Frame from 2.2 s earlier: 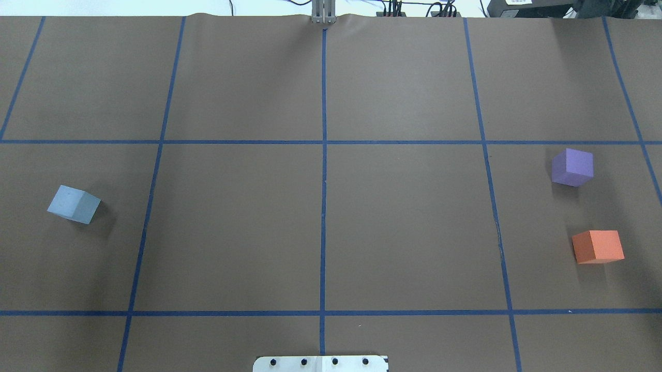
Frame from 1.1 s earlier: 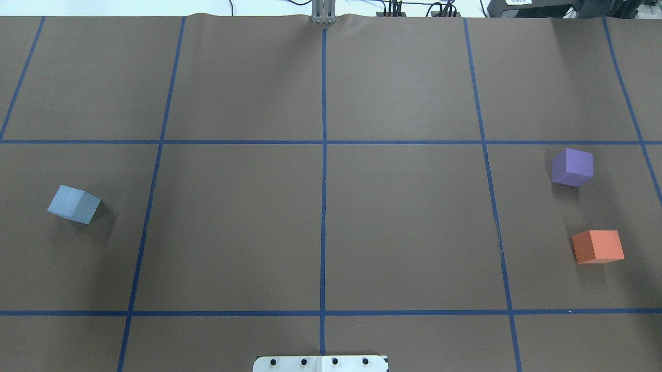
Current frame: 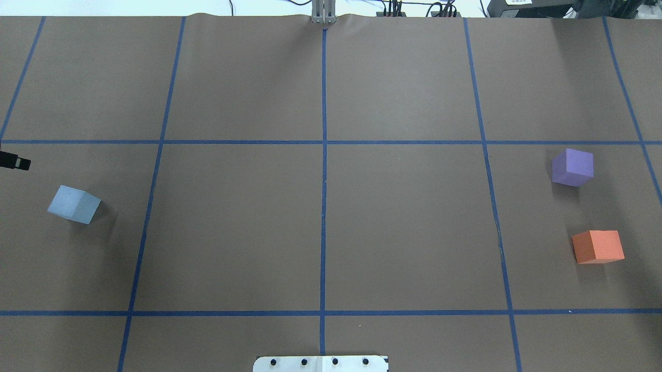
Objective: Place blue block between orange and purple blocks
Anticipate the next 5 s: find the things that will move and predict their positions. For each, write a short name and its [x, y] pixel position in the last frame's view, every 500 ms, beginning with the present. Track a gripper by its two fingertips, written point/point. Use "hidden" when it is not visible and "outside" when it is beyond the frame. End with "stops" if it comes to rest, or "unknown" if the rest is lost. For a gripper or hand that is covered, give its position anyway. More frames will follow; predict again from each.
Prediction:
light blue block: [74, 205] [77, 204] [79, 203] [83, 201] [109, 186] [259, 190] [309, 195] [317, 202] stops
robot's left gripper: outside/[30, 167] [45, 183]/[78, 195] [55, 198]/[88, 211] [72, 199]/[93, 208] [128, 176]/[151, 182] [244, 186]/[269, 188] [304, 194]/[328, 195] [302, 198]/[340, 199] [276, 159]/[319, 165] [191, 118]/[236, 132] [97, 144]/[144, 156]
robot's right gripper: outside outside outside outside outside outside outside outside outside [613, 131]/[630, 121] [430, 145]/[464, 139]

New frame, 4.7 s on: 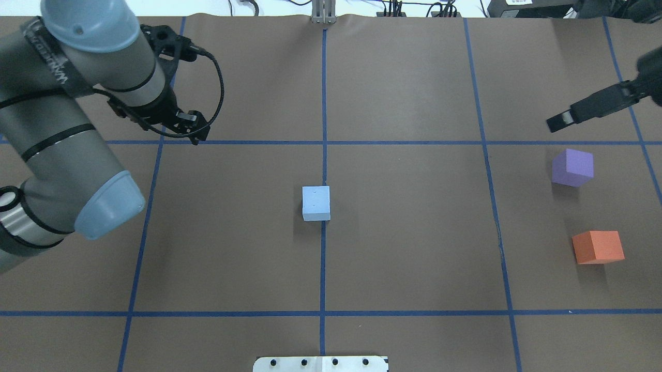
light blue block: [317, 204] [317, 204] [317, 204] [317, 204] [317, 204] [317, 204] [329, 193] [400, 167] [523, 148] [580, 171] [601, 186]
robot's left gripper: [148, 128]/[193, 141] [60, 147]/[108, 159] outside outside outside outside outside outside outside stops
robot's right gripper: [531, 129]/[555, 122] [376, 164]/[416, 159] [320, 195]/[363, 187] [296, 194]/[338, 187] [294, 200]/[334, 195] [299, 205]/[334, 201] [303, 202]/[327, 199] [372, 158]/[397, 156] [504, 148]/[528, 144] [577, 176]/[601, 173] [577, 187]/[599, 186]

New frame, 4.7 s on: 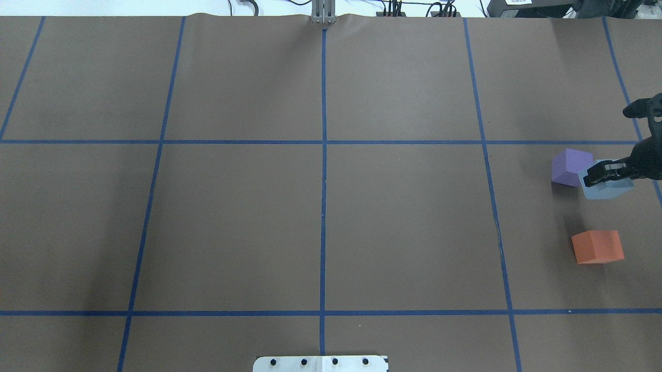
light blue block: [606, 181] [596, 191] [586, 201] [580, 206] stops
robot's right gripper: [582, 183]/[605, 181] [568, 193]/[590, 193] [562, 205]/[585, 203] [562, 202]/[598, 198] [619, 175]/[655, 168] outside outside stops

